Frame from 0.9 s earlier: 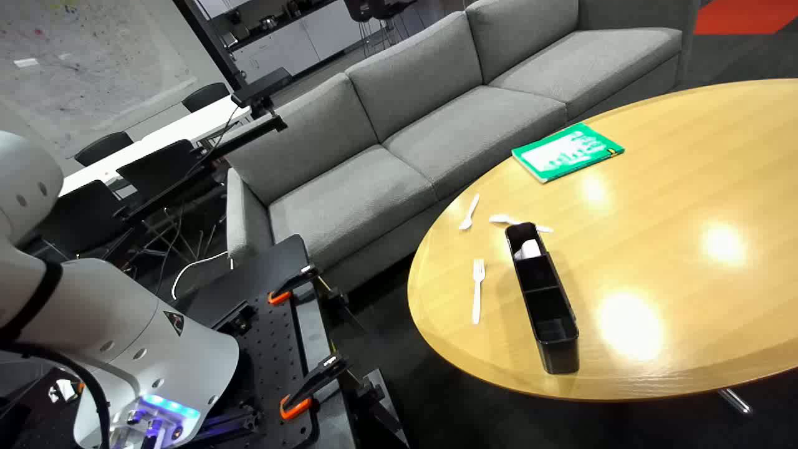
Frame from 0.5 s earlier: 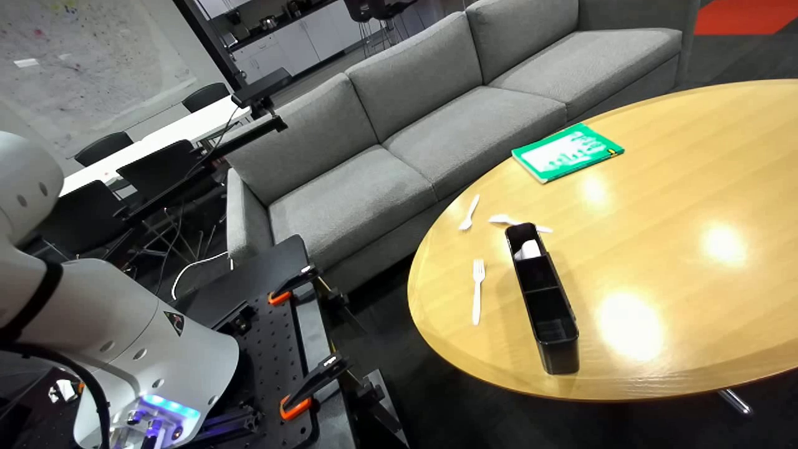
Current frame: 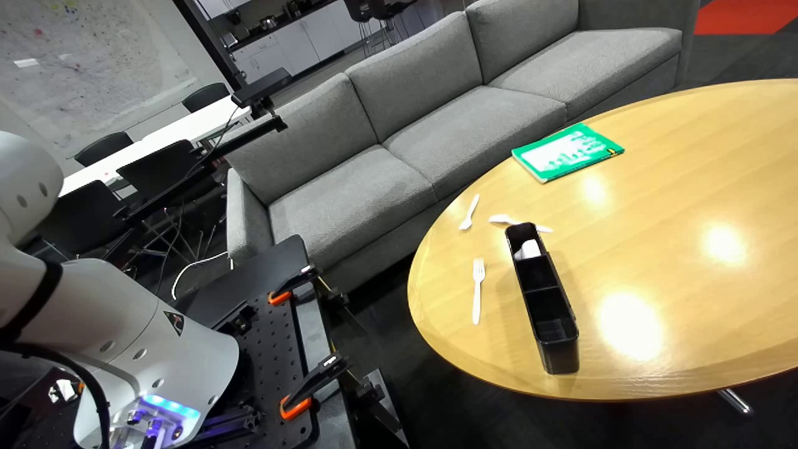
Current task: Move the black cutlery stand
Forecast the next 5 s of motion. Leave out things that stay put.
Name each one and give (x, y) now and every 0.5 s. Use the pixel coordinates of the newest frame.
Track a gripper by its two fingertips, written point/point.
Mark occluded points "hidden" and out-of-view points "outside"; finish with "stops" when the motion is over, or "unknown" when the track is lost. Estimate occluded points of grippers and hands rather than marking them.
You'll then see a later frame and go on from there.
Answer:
gripper: outside (442, 74)/(412, 52) (496, 198)/(468, 163) (495, 208)/(469, 172) (510, 247)/(488, 207) (513, 297)/(500, 255) (517, 296)/(506, 255) (534, 301)/(521, 258) (549, 310)/(534, 267) (555, 321)/(541, 282) (551, 317)/(546, 303)

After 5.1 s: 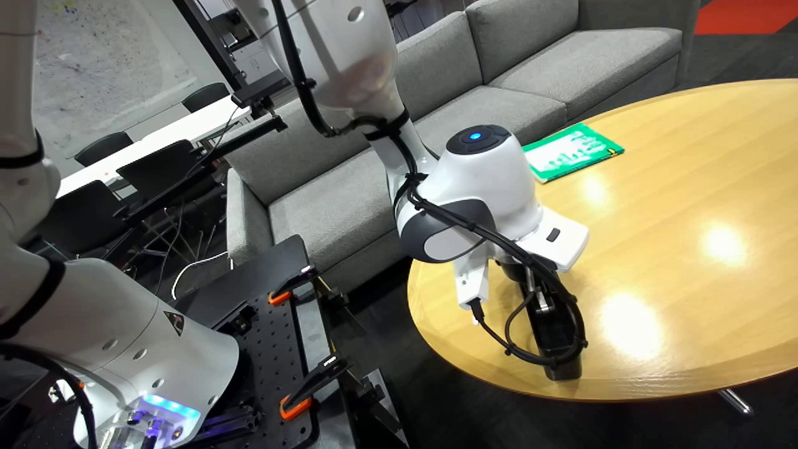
black cutlery stand: (545, 303) (552, 285) (571, 257) (601, 237) (619, 237) (624, 245) stops
gripper: (549, 313)/(546, 306) (547, 298)/(546, 296) (571, 257)/(570, 256) (610, 230)/(609, 229) (624, 239)/(623, 238) (628, 249)/(627, 248) (636, 250)/(626, 240) (651, 243)/(622, 216) (650, 212)/(617, 183) (611, 188)/(578, 161) (546, 189)/(519, 163)

